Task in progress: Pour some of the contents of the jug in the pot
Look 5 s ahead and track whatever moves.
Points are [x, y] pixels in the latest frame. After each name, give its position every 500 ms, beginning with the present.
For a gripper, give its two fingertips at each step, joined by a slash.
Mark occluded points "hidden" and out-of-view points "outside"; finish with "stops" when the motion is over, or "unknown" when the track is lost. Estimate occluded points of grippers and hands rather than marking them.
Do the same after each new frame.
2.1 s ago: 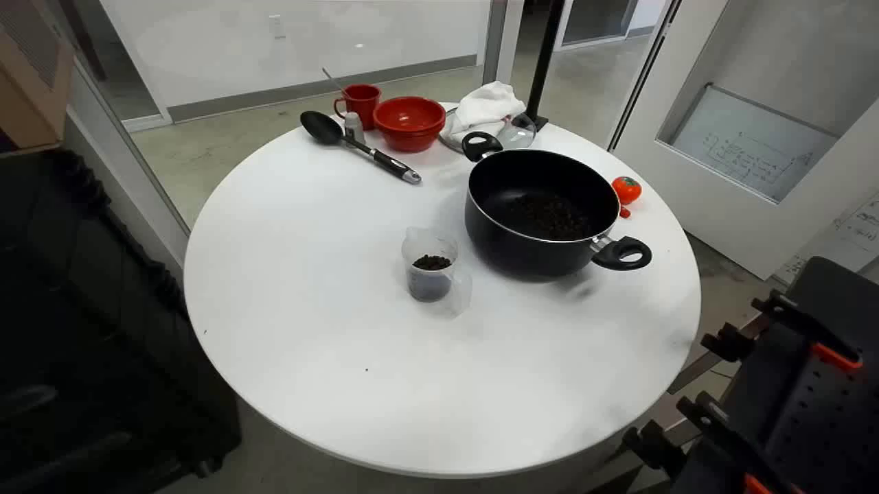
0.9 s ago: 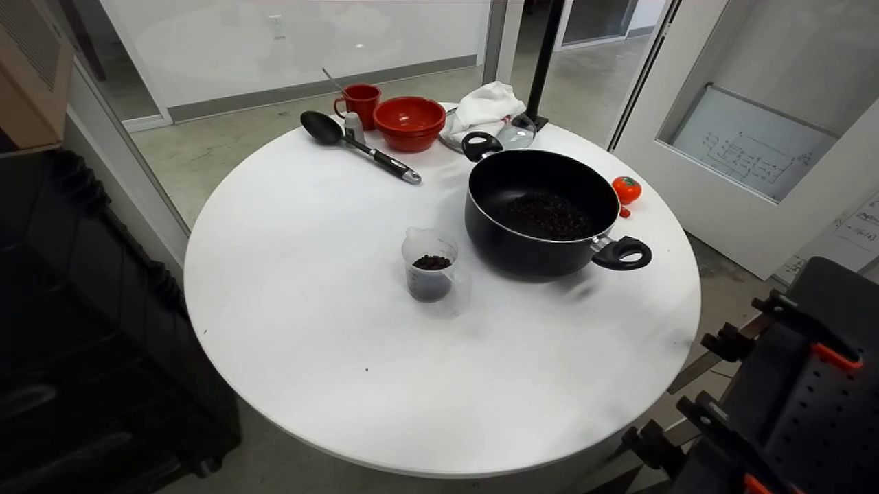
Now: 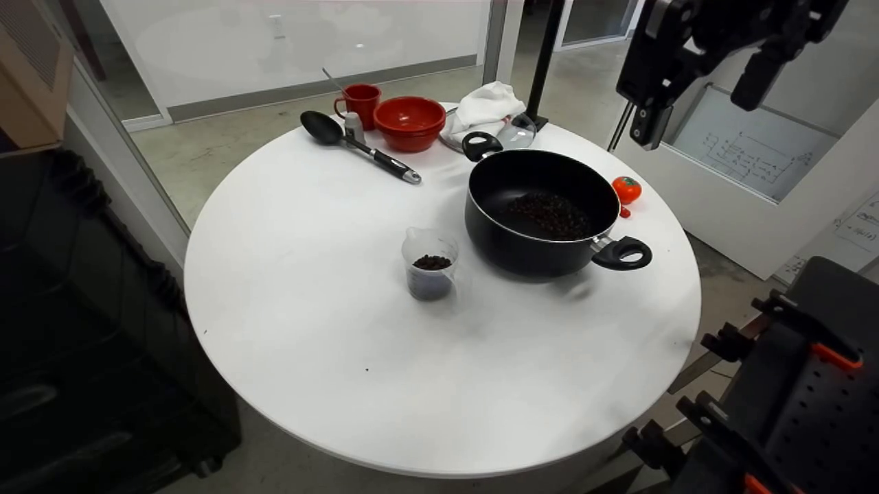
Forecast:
gripper: [735, 102]/[644, 139] [702, 118]/[623, 159] [620, 156]/[555, 186] [547, 221]/[489, 257] [475, 228]/[413, 265] [490, 215]/[438, 247] [493, 245]/[446, 281] [478, 231]/[429, 265] [487, 205]/[431, 229] [507, 202]/[445, 205] [509, 244]/[443, 229]

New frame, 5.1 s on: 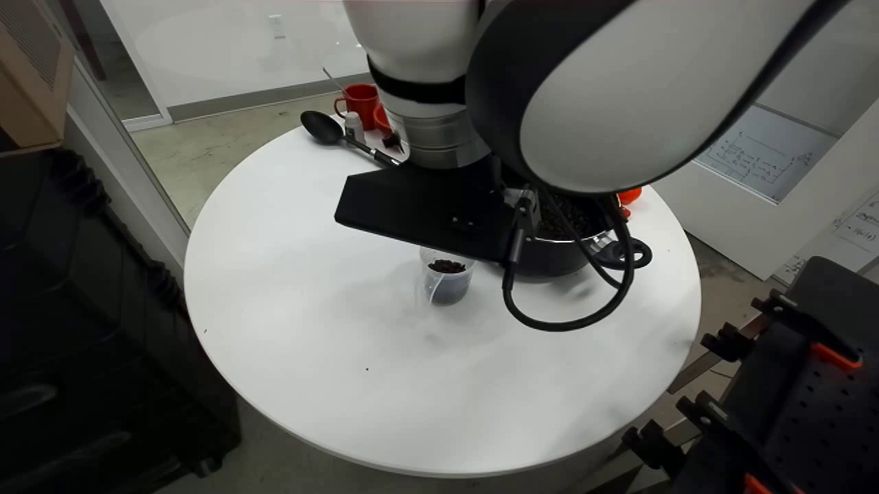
clear plastic measuring jug: [448, 269] [448, 269] [448, 269] [448, 269] [448, 269] [448, 269] [448, 269] [448, 269] [444, 263] [436, 248] [423, 198]
gripper: [508, 247]/[441, 231] [514, 250]/[448, 238] [512, 260]/[447, 250] [492, 281]/[427, 262] [474, 298]/[411, 278] [448, 291]/[389, 267] [450, 295]/[401, 272] [448, 295]/[406, 276] [438, 293]/[405, 280] [425, 276]/[409, 270] [392, 212]/[375, 206]

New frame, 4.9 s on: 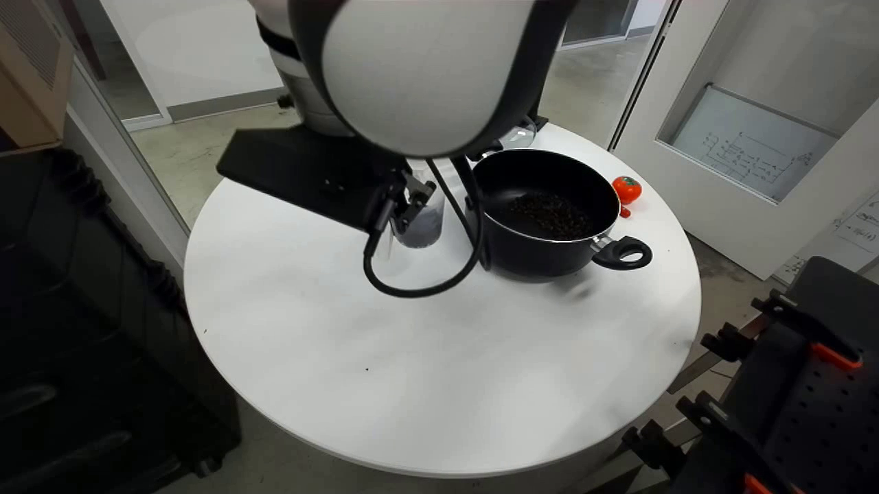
clear plastic measuring jug: [416, 210] [442, 164] [490, 161] [539, 162] [588, 163] [575, 209] [562, 225] [552, 210] [541, 201] [527, 195] [503, 176]
gripper: [399, 231]/[382, 225] [419, 172]/[403, 166] [482, 163]/[466, 159] [527, 153]/[507, 151] [596, 144]/[572, 145] [599, 189]/[576, 192] [562, 202]/[540, 205] [562, 189]/[539, 192] [533, 169]/[514, 171] [527, 163]/[508, 166] [504, 141]/[486, 144]

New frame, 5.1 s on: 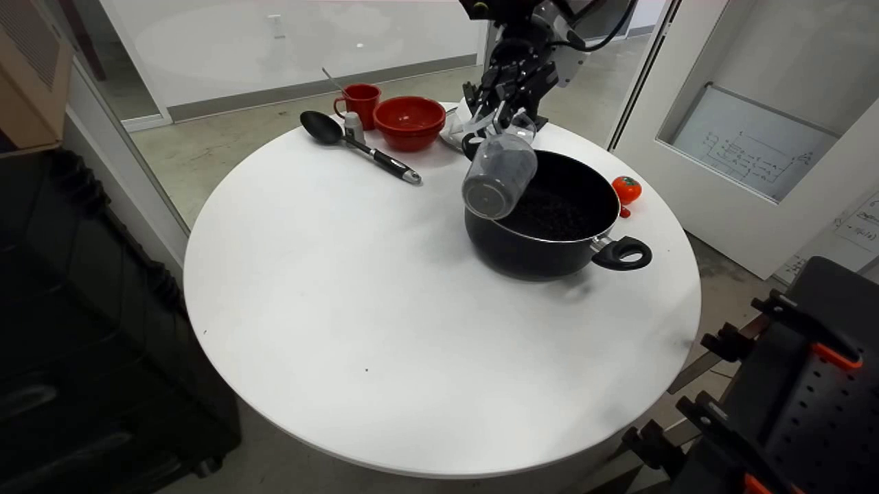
clear plastic measuring jug: [500, 173] [497, 167] [506, 187] [514, 192] [515, 164] [521, 142] [522, 137] [515, 129] [509, 136] [502, 149] [494, 163]
gripper: [501, 136]/[483, 139] [498, 128]/[480, 131] [509, 152]/[491, 155] [514, 157]/[497, 160] [517, 128]/[501, 131] [528, 101]/[511, 104] [531, 93]/[512, 97] [525, 83]/[507, 87] [520, 91]/[502, 95] [510, 123]/[494, 124] [501, 145]/[486, 144]

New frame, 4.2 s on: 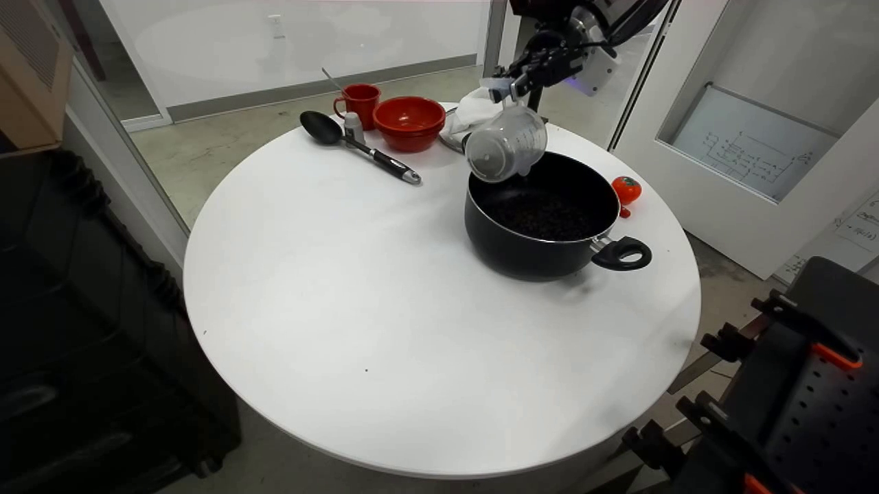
clear plastic measuring jug: [507, 141] [499, 155] [491, 168] [479, 187] [459, 217] [438, 247] [427, 259] [430, 255] [456, 256] [469, 262] [478, 267]
gripper: [515, 103]/[498, 105] [505, 133]/[489, 133] [499, 147]/[482, 146] [484, 162]/[465, 159] [447, 156]/[426, 149] [439, 226]/[414, 221] [459, 285]/[438, 287] [456, 282]/[437, 286] [484, 283]/[468, 289] [490, 288]/[475, 293] [513, 283]/[487, 294]

